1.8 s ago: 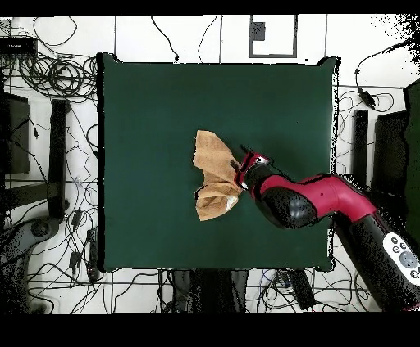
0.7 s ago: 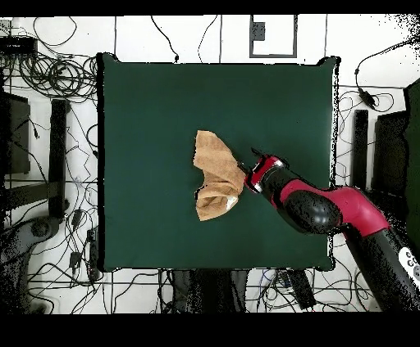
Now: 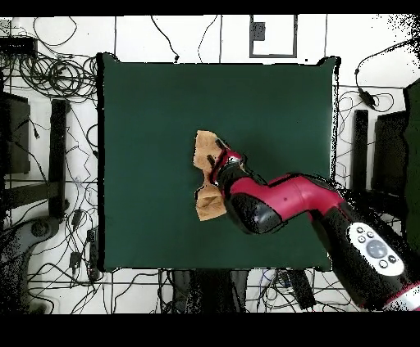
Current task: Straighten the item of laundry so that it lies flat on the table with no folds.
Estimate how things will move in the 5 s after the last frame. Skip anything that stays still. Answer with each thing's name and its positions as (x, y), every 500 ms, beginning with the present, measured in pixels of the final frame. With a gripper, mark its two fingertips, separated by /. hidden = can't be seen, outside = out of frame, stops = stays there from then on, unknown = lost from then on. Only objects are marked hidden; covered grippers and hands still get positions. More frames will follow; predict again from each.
gripper: (209, 156)/(215, 145) (202, 163)/(208, 153) (226, 164)/(234, 155) (236, 174)/(245, 165) (228, 171)/(236, 161) (215, 165)/(224, 155) (223, 160)/(233, 152) (228, 164)/(238, 155) (230, 164)/(240, 156) (218, 160)/(228, 153) (201, 157)/(211, 148)

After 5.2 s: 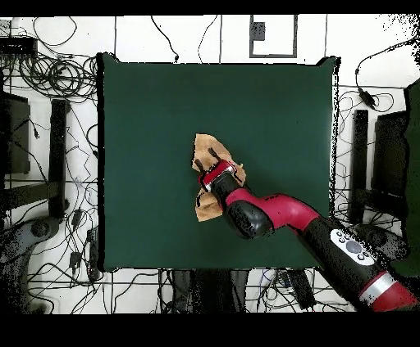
gripper: (199, 159)/(209, 151) (204, 187)/(214, 178) (213, 201)/(224, 191) (222, 200)/(232, 191) (215, 196)/(224, 186) (212, 196)/(221, 186) (206, 193)/(215, 183) (200, 197)/(208, 187) (199, 201)/(208, 191) (202, 203)/(211, 193) (195, 213)/(204, 203)

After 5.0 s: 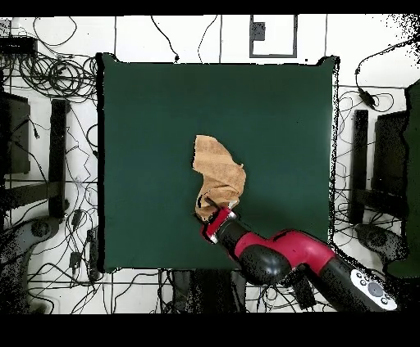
gripper: (196, 212)/(205, 202) (191, 215)/(200, 205) (187, 222)/(196, 211) (185, 235)/(191, 222) (183, 227)/(189, 215) (196, 223)/(202, 210) (237, 212)/(243, 200) (261, 201)/(265, 189) (257, 185)/(259, 175) (266, 194)/(268, 184) (248, 198)/(251, 189)

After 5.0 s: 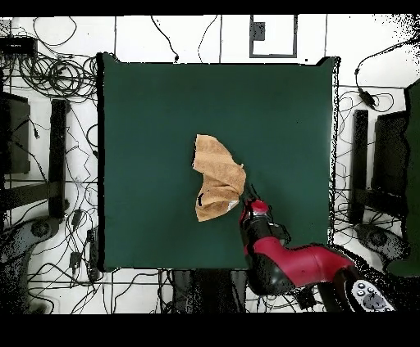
gripper: (245, 198)/(249, 189) (244, 202)/(248, 193) (249, 206)/(252, 197) (251, 209)/(255, 200) (243, 218)/(247, 209) (238, 222)/(242, 214) (241, 223)/(246, 215) (245, 226)/(249, 218) (252, 226)/(257, 219) (256, 226)/(261, 219) (246, 229)/(253, 223)

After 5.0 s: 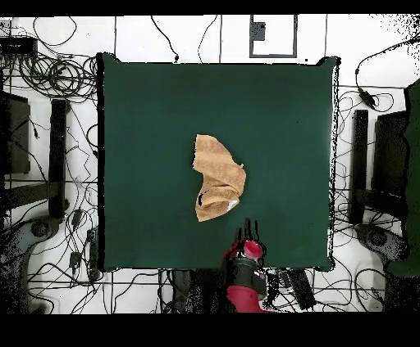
gripper: (245, 229)/(252, 223) (216, 222)/(223, 216) (208, 225)/(216, 219) (204, 235)/(213, 229) (201, 243)/(210, 236) (199, 235)/(210, 229) (202, 224)/(213, 218) (205, 214)/(217, 208) (210, 206)/(222, 200) (214, 197)/(226, 191) (221, 202)/(232, 197)

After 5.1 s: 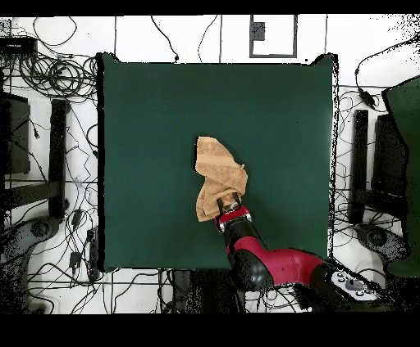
tan towel: (220, 179) (219, 178) (219, 178) (220, 178) (221, 179) (222, 180) (223, 180) (226, 181) (233, 183) (242, 180) (247, 173)
gripper: (220, 199)/(232, 195) (217, 197)/(229, 192) (219, 197)/(231, 193) (220, 197)/(232, 193) (224, 198)/(236, 195) (225, 198)/(236, 194) (225, 197)/(237, 194) (232, 197)/(243, 194) (248, 194)/(260, 192) (265, 190)/(278, 189) (269, 172)/(282, 169)

